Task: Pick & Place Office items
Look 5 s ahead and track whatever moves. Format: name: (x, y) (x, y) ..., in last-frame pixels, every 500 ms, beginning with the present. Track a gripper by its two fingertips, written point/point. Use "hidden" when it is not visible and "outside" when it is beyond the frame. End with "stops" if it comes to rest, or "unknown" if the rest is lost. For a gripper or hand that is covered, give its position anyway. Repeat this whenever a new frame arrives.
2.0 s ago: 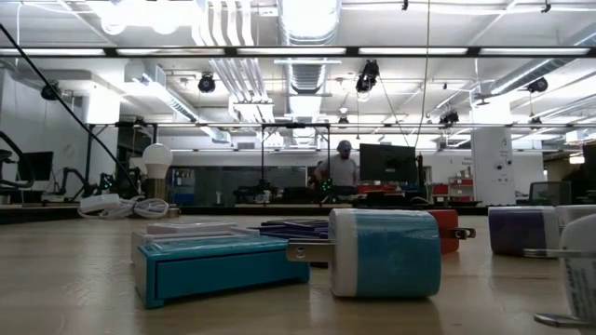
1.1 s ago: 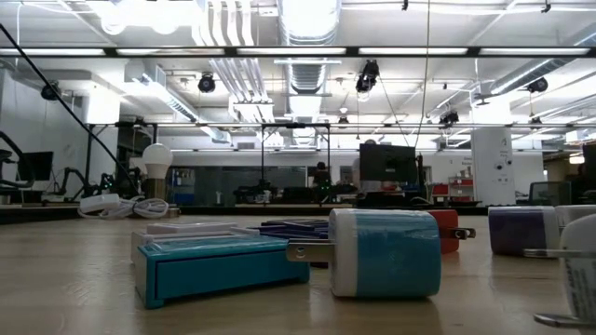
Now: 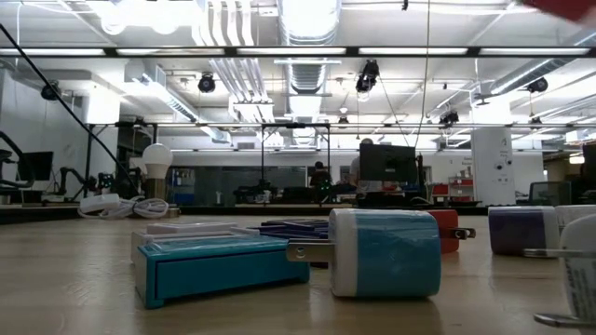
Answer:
red wall charger: (564, 4) hidden hidden (94, 5) (62, 6) (7, 22) hidden (1, 99) hidden hidden (1, 101)
robot's left gripper: outside outside outside outside outside outside outside outside outside (101, 108)/(60, 77) (107, 110)/(66, 79)
robot's right gripper: outside/(535, 3) outside outside outside/(85, 4) outside outside outside outside outside outside outside

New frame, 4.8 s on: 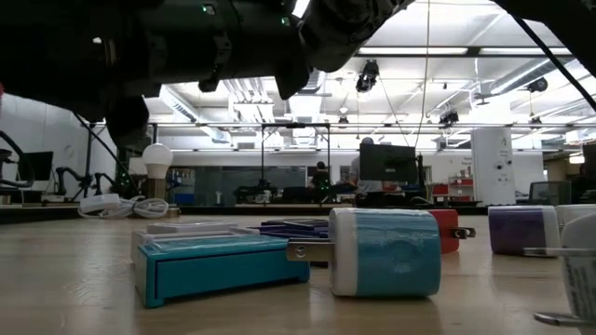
red wall charger: (1, 90) (1, 117) (2, 144) hidden (6, 238) stops
robot's left gripper: (105, 112)/(65, 82) (107, 109)/(66, 78) (107, 109)/(66, 78) (107, 110)/(66, 79) (107, 110)/(66, 79) (107, 109)/(67, 78) (123, 95)/(84, 65) (158, 15)/outside (159, 16)/outside (157, 27)/outside (156, 29)/(111, 1)
robot's right gripper: outside outside outside outside outside (149, 1)/(160, 76) (301, 62)/(318, 99) (371, 23)/(391, 78) (486, 125)/(497, 127) (535, 192)/(533, 186) (511, 196)/(505, 190)

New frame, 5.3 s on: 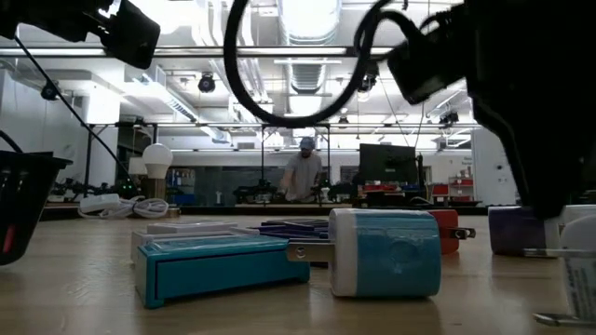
purple and white wall charger: (523, 231) (515, 233) (517, 233) hidden hidden hidden (187, 62) (32, 74) (3, 87) (3, 102) (4, 128)
robot's left gripper: (156, 29)/(111, 1) (157, 28)/(111, 0) (157, 28)/(111, 0) (157, 28)/(111, 0) (157, 28)/(111, 0) (156, 29)/(111, 2) (158, 33)/(114, 7) (159, 36)/(117, 11) stops
robot's right gripper: (548, 219)/(536, 210) (539, 271)/(530, 260) (528, 270)/(522, 261) (519, 266)/(515, 261) (485, 155)/(483, 165) outside (185, 74)/(200, 92) outside/(20, 81) outside outside outside

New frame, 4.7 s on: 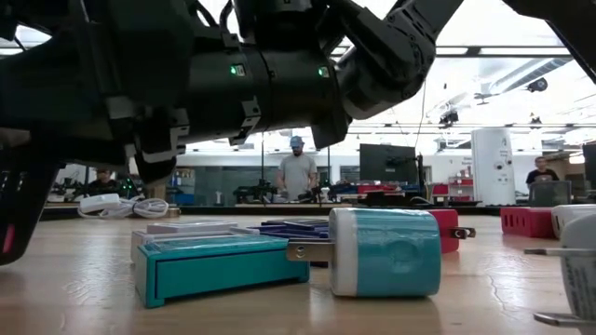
purple and white wall charger: (5, 119) (3, 133) hidden hidden hidden hidden hidden hidden hidden hidden hidden
robot's left gripper: (159, 37)/(117, 12) (159, 38)/(116, 13) (159, 38)/(116, 14) (159, 38)/(116, 14) (158, 39)/(116, 15) (155, 50)/(112, 24) (155, 56)/(113, 32) (177, 51)/(137, 21) (240, 62)/(208, 31) (307, 114)/(288, 86) (334, 127)/(310, 96)
robot's right gripper: outside outside outside outside (12, 78)/(53, 122) (121, 28)/(143, 71) (176, 30)/(186, 64) (321, 32)/(315, 67) (381, 74)/(373, 102) (414, 103)/(408, 124) (427, 123)/(423, 142)

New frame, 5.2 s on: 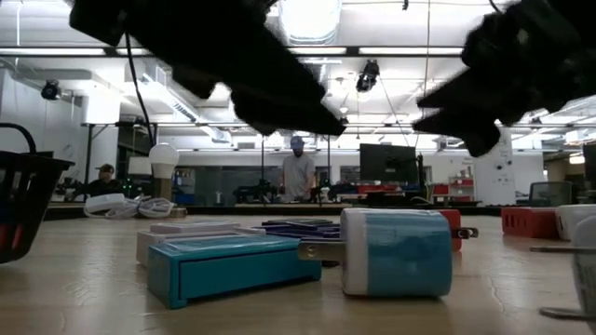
teal and white wall charger: (395, 253) (391, 253) (391, 253) (391, 253) (391, 253) (391, 253) (391, 252) (391, 248) (391, 245) (286, 85) (128, 3)
robot's left gripper: (338, 129)/(313, 96) (339, 121)/(315, 86) (342, 99)/(307, 47) (364, 147)/(353, 112) (411, 161)/(421, 135) (397, 165)/(421, 154) (389, 237)/(409, 256) (389, 241)/(407, 254) (391, 240)/(404, 249) (352, 35)/(352, 2) (144, 6)/outside
robot's right gripper: (420, 111)/(416, 131) (422, 112)/(417, 131) (422, 113)/(417, 132) (423, 114)/(418, 134) (425, 119)/(421, 138) (425, 119)/(421, 138) (426, 119)/(421, 138) (426, 120)/(421, 138) (426, 120)/(421, 138) (427, 125)/(422, 142) (427, 125)/(423, 143)

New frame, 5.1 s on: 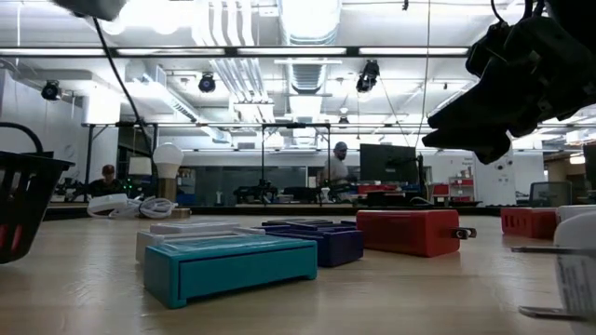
robot's left gripper: (108, 4)/outside outside outside outside outside outside outside outside outside outside (162, 6)/outside

